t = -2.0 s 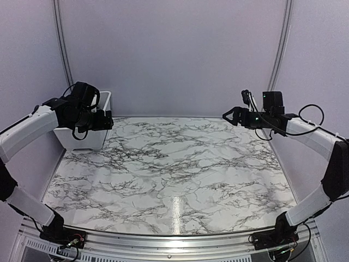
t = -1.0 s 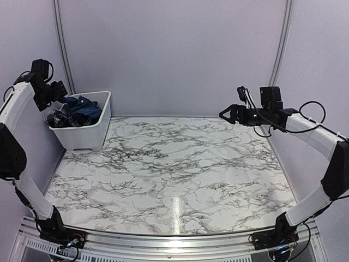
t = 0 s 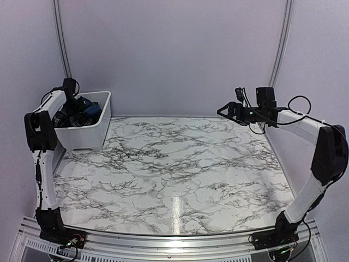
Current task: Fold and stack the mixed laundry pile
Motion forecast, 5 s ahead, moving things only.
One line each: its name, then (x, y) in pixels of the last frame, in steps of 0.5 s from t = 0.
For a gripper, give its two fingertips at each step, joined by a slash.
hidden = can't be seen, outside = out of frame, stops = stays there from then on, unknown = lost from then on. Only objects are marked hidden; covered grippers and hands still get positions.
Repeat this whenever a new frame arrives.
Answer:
blue t-shirt: (85, 110) (85, 87) (138, 84) (185, 117) (188, 171) (188, 180) (185, 179) (184, 183) stops
robot's left gripper: (81, 113)/(81, 113) (77, 65)/(78, 65) (148, 34)/(148, 34) (127, 78)/(137, 71) (121, 152)/(137, 151) (127, 162)/(142, 162) (110, 163)/(110, 163) (119, 152)/(119, 152) (124, 152)/(124, 152) (123, 152)/(123, 152) (120, 151)/(120, 151)
robot's right gripper: (218, 112)/(229, 117) (218, 112)/(228, 117) (220, 105)/(230, 110) (223, 106)/(233, 112) (209, 152)/(219, 153) (200, 180)/(212, 178) (221, 180)/(221, 180) (217, 179)/(228, 179) (165, 152)/(174, 150) (138, 167)/(147, 163) (150, 165)/(150, 165)

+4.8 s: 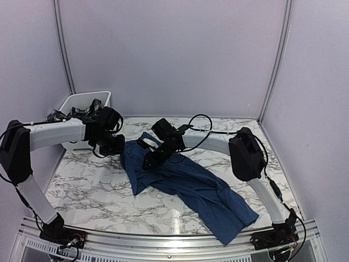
blue t-shirt: (185, 184) (185, 179) (188, 163) (200, 188) (199, 189) (196, 186) (192, 177) (193, 177) (187, 168) (183, 161) (183, 162)
robot's left gripper: (122, 151)/(122, 151) (118, 145)/(118, 145) (118, 136)/(118, 136) (130, 168)/(130, 168) (125, 177)/(125, 177) (148, 120)/(148, 120) (134, 134)/(154, 137) (159, 174)/(174, 181) (145, 150)/(145, 150) (128, 149)/(141, 154) (145, 173)/(145, 173)
robot's right gripper: (144, 169)/(148, 167) (175, 129)/(175, 129) (213, 107)/(213, 107) (227, 172)/(227, 172) (227, 181)/(230, 182) (217, 149)/(229, 151) (212, 158)/(223, 160) (217, 156)/(218, 157) (231, 173)/(231, 173) (222, 163)/(231, 167) (210, 174)/(217, 176)

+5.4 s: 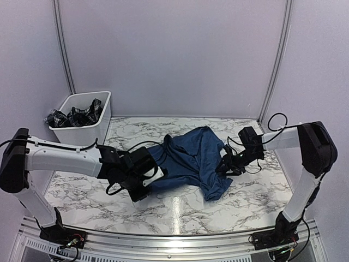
blue t-shirt: (183, 163) (182, 167) (182, 165) (183, 156) (183, 156) (183, 156) (183, 156) (183, 156) (183, 157) (184, 158) (188, 159)
robot's left gripper: (146, 192)/(146, 192) (128, 168)/(137, 176) (132, 170)/(138, 172) (119, 151)/(128, 153) (123, 153)/(133, 154) (123, 166)/(132, 167) (133, 173)/(133, 173) (125, 180)/(128, 184) (119, 164)/(130, 167) (123, 163)/(134, 166) (122, 164)/(133, 167)
robot's right gripper: (217, 171)/(224, 174) (224, 162)/(231, 165) (208, 172)/(216, 174) (226, 161)/(234, 163) (222, 153)/(230, 155) (222, 157)/(230, 159) (223, 160)/(231, 162) (226, 167)/(235, 169) (224, 162)/(235, 166) (226, 190)/(232, 191) (229, 161)/(239, 165)

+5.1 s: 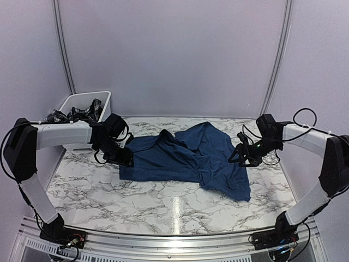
blue t-shirt: (189, 160) (189, 160) (189, 160) (189, 160) (189, 160) (189, 160) (188, 158) (191, 132) (197, 104) (200, 115) (191, 96)
robot's left gripper: (122, 163)/(133, 166) (122, 163)/(133, 165) (119, 159)/(128, 160) (123, 166)/(130, 166) (130, 166)/(134, 166) (130, 167)/(136, 168) (133, 161)/(133, 161) (128, 117)/(128, 117) (122, 56)/(122, 56) (110, 32)/(110, 32) (119, 38)/(119, 38)
robot's right gripper: (229, 161)/(239, 165) (221, 172)/(229, 174) (223, 178)/(223, 178) (225, 179)/(225, 179) (226, 179)/(226, 179) (226, 179)/(226, 179) (231, 165)/(231, 165) (244, 118)/(244, 118) (283, 52)/(283, 52) (303, 26)/(303, 26) (262, 34)/(262, 34)

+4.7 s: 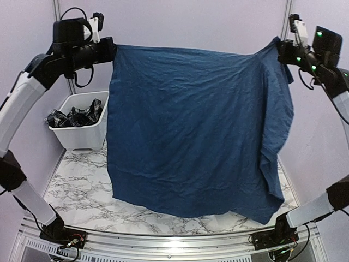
blue t-shirt: (196, 130) (187, 66) (185, 105) (185, 145) (185, 160) (185, 161) (184, 164) (183, 168) (183, 171) (183, 166) (183, 166)
robot's left gripper: (116, 46)/(116, 46) (111, 17)/(111, 17) (122, 126)/(122, 126) (117, 152)/(119, 153) (104, 150)/(116, 153) (125, 168)/(135, 168) (116, 180)/(126, 180) (113, 172)/(125, 172) (120, 169)/(131, 169) (121, 161)/(133, 160) (104, 171)/(119, 165)
robot's right gripper: (278, 44)/(278, 44) (269, 14)/(269, 14) (240, 108)/(240, 108) (229, 158)/(231, 158) (230, 166)/(238, 168) (229, 177)/(240, 180) (237, 193)/(248, 196) (231, 163)/(243, 167) (233, 170)/(244, 174) (238, 158)/(248, 164) (242, 191)/(252, 197)

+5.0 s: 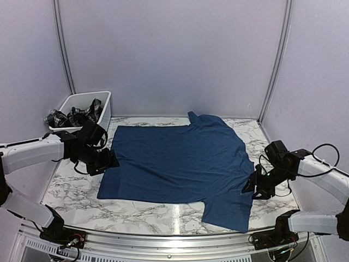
blue t-shirt: (183, 166) (183, 166) (183, 166) (183, 166) (183, 167) (183, 166) (182, 157) (181, 153) (181, 151) stops
robot's left gripper: (104, 171)/(119, 165) (98, 182)/(111, 174) (93, 189)/(102, 182) (91, 198)/(100, 192) (100, 197)/(100, 197) (97, 194)/(97, 194) (100, 172)/(100, 172) (103, 163)/(103, 163) (104, 163)/(104, 163) (105, 161)/(105, 161) (106, 160)/(108, 158)
robot's right gripper: (242, 191)/(252, 197) (245, 203)/(252, 207) (247, 202)/(247, 202) (246, 201)/(246, 201) (246, 200)/(246, 200) (248, 194)/(248, 194) (250, 169)/(250, 169) (241, 152)/(241, 152) (237, 148)/(237, 148) stops

